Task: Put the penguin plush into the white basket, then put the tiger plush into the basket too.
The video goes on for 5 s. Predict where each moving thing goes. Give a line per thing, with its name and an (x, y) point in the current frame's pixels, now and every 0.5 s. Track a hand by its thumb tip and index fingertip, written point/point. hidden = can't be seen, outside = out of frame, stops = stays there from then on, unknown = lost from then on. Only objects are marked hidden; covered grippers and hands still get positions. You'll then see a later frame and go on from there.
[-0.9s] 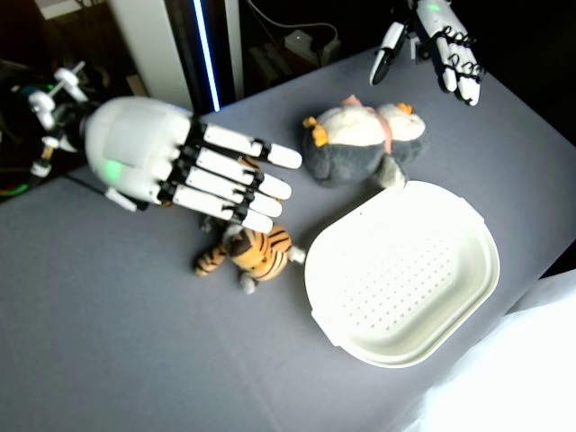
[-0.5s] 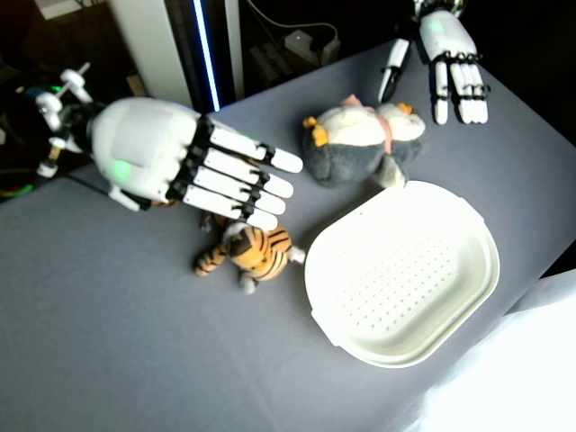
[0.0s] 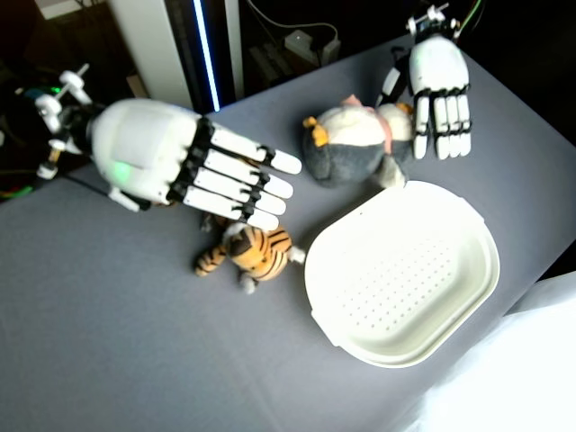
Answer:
grey and white penguin plush: (364, 143) (395, 146) (426, 150) (439, 168) (439, 196) (439, 207) stops
orange striped tiger plush: (245, 227) (245, 227) (245, 227) (245, 227) (245, 227) (245, 227) (246, 226) (251, 225) (272, 220) (347, 267) (375, 287)
left robot hand: (239, 154)/(300, 167) (243, 152)/(299, 169) (246, 149)/(297, 170) (247, 151)/(295, 173) (247, 156)/(291, 176) (245, 165)/(286, 181) (244, 176)/(281, 187) (246, 183)/(280, 187) (264, 176)/(297, 166) (343, 216)/(376, 210) (386, 212)/(425, 204)
right robot hand: (378, 108)/(419, 158) (406, 106)/(449, 152) (434, 104)/(479, 146) (435, 116)/(501, 152) (419, 137)/(518, 164) (400, 130)/(506, 147) (380, 103)/(474, 109) (364, 81)/(449, 79) (366, 79)/(454, 77) (369, 76)/(459, 70) (372, 75)/(461, 62)

